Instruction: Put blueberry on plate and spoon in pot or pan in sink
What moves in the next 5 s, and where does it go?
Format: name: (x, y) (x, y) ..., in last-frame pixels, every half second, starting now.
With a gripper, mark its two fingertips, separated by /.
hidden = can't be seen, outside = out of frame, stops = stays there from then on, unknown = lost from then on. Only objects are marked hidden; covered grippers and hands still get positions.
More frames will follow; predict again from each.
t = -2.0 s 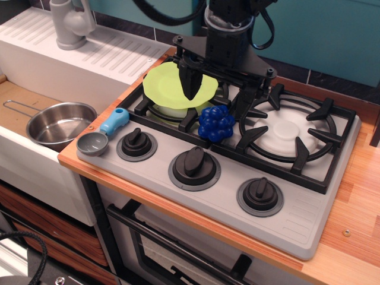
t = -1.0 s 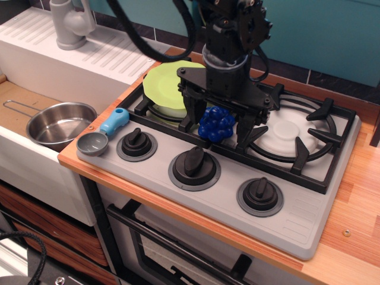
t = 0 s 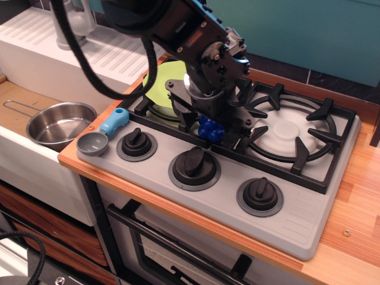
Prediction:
blue toy blueberry cluster: (214, 125) (214, 124) (214, 122) (211, 120) (208, 103) (201, 91) (191, 79) (180, 67) (175, 87) (178, 88) (178, 88)
black robot gripper: (186, 129)/(229, 149) (188, 127)/(225, 146) (195, 126)/(217, 139) (191, 124)/(216, 137) (185, 106)/(214, 119) (177, 93)/(206, 106) (168, 81)/(195, 93) (158, 68)/(183, 80) (152, 69)/(183, 83) (151, 62)/(191, 81) (151, 39)/(195, 59)

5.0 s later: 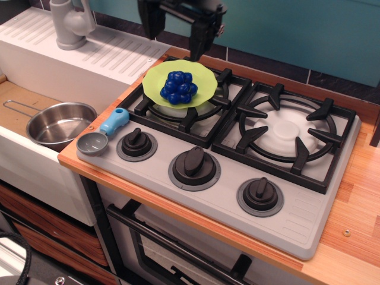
black robot gripper: (151, 39)/(195, 59) (157, 46)/(200, 69) (126, 87)/(167, 111) (100, 105)/(140, 132) (93, 99)/(127, 123) (90, 91)/(124, 113) (95, 100)/(129, 119) (97, 106)/(132, 124) (99, 109)/(133, 127) (97, 112)/(130, 130) (85, 119)/(118, 137)

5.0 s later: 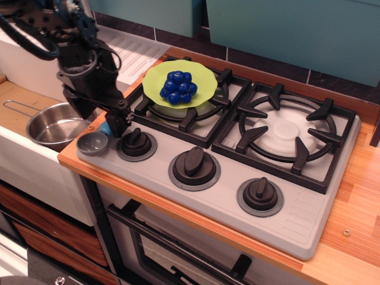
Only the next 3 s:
grey spoon with blue handle: (103, 132) (101, 132) (94, 128) (91, 109) (77, 94) (67, 94) (59, 102)
black robot gripper: (85, 119)/(118, 137) (87, 122)/(116, 139) (92, 124)/(108, 134) (91, 107)/(106, 117) (76, 91)/(91, 102) (66, 90)/(80, 101) (58, 97)/(73, 108)

